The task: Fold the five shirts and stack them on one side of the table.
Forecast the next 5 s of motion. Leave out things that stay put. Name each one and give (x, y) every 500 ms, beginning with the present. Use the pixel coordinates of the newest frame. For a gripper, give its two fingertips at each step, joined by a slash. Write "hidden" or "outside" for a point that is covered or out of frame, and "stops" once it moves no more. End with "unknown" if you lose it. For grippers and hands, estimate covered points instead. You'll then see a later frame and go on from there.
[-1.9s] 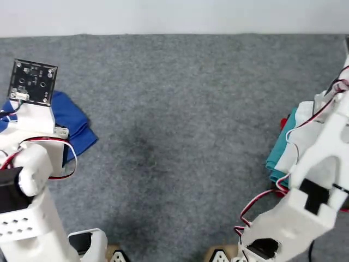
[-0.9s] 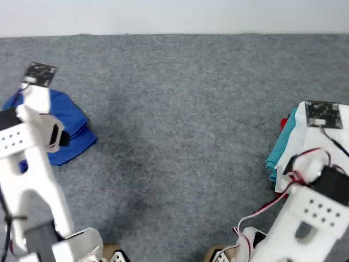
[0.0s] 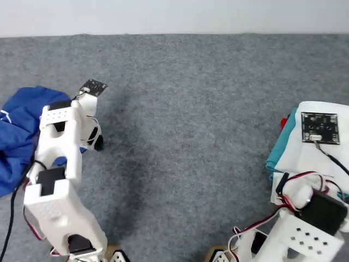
blue t-shirt: (38, 135) (42, 137) (72, 140) (108, 142) (108, 142) (108, 142) (108, 142) (108, 142) (109, 142) (116, 140) (119, 140)
left gripper: (92, 144)/(76, 136) (94, 133)/(89, 130) (135, 131)/(131, 127) (159, 142)/(154, 138) (111, 147)/(104, 144) (63, 152)/(54, 150) (55, 154)/(45, 152) (58, 156)/(46, 154) (59, 160)/(47, 158) (67, 189)/(53, 184) (68, 197)/(60, 193)
right gripper: (296, 180)/(304, 181) (296, 180)/(304, 181) (296, 180)/(304, 181) (279, 178)/(289, 177) (238, 171)/(249, 167) (197, 165)/(210, 156) (184, 163)/(195, 154) (178, 162)/(188, 154) (185, 157)/(190, 154) (196, 144)/(200, 141) (200, 139)/(204, 135)

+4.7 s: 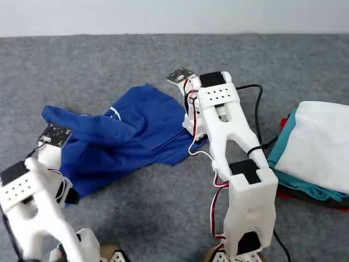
blue t-shirt: (119, 140) (119, 140) (113, 129) (113, 133) (113, 137) (113, 140) (116, 136) (130, 115) (148, 97) (156, 123) (165, 149)
left gripper: (70, 201)/(56, 194) (67, 194)/(62, 192) (40, 162)/(36, 159) (58, 179)/(50, 175) (75, 197)/(64, 190) (89, 210)/(76, 202) (79, 195)/(75, 192) (49, 143)/(44, 141) (20, 96)/(14, 95) (15, 110)/(10, 110) (11, 125)/(5, 125)
right gripper: (200, 139)/(204, 135) (200, 139)/(204, 135) (196, 105)/(201, 102) (196, 104)/(201, 101) (196, 104)/(201, 101) (196, 104)/(201, 100) (200, 101)/(204, 98) (220, 81)/(225, 78) (255, 41)/(262, 38) (282, 63)/(289, 61) (310, 86)/(317, 83)

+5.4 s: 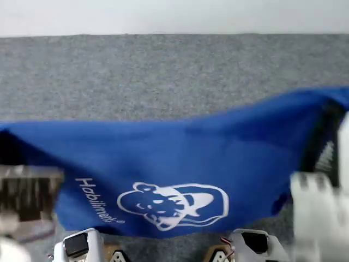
blue t-shirt: (172, 169) (150, 148) (149, 127) (148, 104) (153, 120) (153, 134) (149, 137) (145, 140) (143, 142) (146, 143) (146, 143)
left gripper: (8, 136)/(1, 136) (49, 100)/(44, 99) (60, 71)/(56, 70) (64, 43)/(60, 41) (71, 67)/(67, 64) (74, 108)/(70, 105) (70, 122)/(66, 120) (67, 137)/(62, 134) (65, 147)/(61, 145) (57, 132)/(52, 129) (52, 128)/(43, 119)
right gripper: (332, 104)/(339, 102) (242, 66)/(247, 63) (221, 37)/(225, 34) (212, 10)/(216, 8) (208, 57)/(213, 54) (213, 98)/(217, 95) (208, 123)/(212, 120) (203, 149)/(208, 145) (201, 165)/(206, 161) (201, 150)/(213, 141) (200, 130)/(213, 121)

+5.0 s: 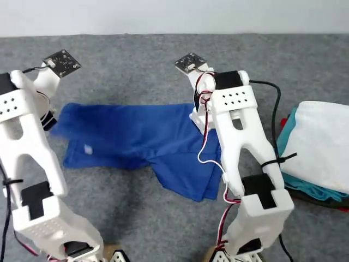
blue t-shirt: (146, 143) (146, 143) (146, 143) (155, 141) (157, 141) (157, 141) (157, 142) (155, 142) stops
left gripper: (52, 128)/(43, 119) (67, 120)/(55, 114) (81, 115)/(68, 112) (81, 115)/(74, 113) (79, 116)/(67, 113) (92, 143)/(79, 138) (93, 157)/(87, 154) (92, 147)/(84, 143) (100, 140)/(90, 134) (156, 157)/(148, 148) (192, 180)/(186, 169)
right gripper: (200, 130)/(213, 121) (197, 124)/(210, 117) (197, 122)/(208, 116) (217, 116)/(222, 113) (197, 123)/(207, 117) (194, 155)/(206, 147) (208, 191)/(215, 187) (209, 176)/(218, 170) (212, 161)/(224, 153) (259, 159)/(272, 155) (283, 169)/(296, 166)

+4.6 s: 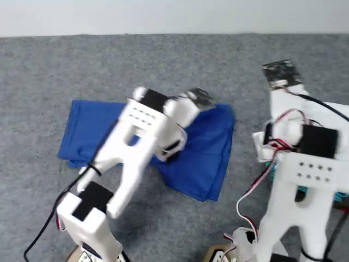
left gripper: (168, 162)/(160, 152) (198, 185)/(192, 174) (207, 175)/(203, 169) (210, 171)/(208, 167) (207, 177)/(204, 171) (200, 187)/(196, 177) (196, 195)/(191, 183) (198, 195)/(194, 185) (201, 194)/(196, 187) (199, 189)/(196, 185) (200, 174)/(197, 169)
right gripper: (270, 159)/(284, 156) (286, 171)/(299, 168) (285, 177)/(297, 174) (285, 179)/(297, 176) (284, 180)/(296, 177) stops

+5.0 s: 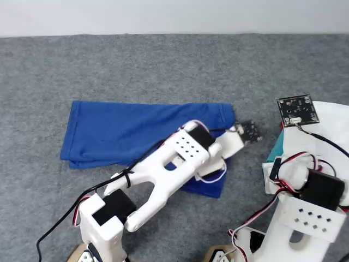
left gripper: (200, 174)/(197, 169) (192, 151)/(189, 147) (183, 141)/(180, 137) (178, 130)/(170, 120) (175, 128)/(166, 117) (177, 147)/(169, 137) (162, 144)/(157, 139) (167, 137)/(159, 128) (166, 144)/(158, 136) (163, 146)/(156, 140) (186, 155)/(179, 146)
right gripper: (282, 181)/(294, 179) (282, 181)/(294, 179) (279, 187)/(291, 184) stops

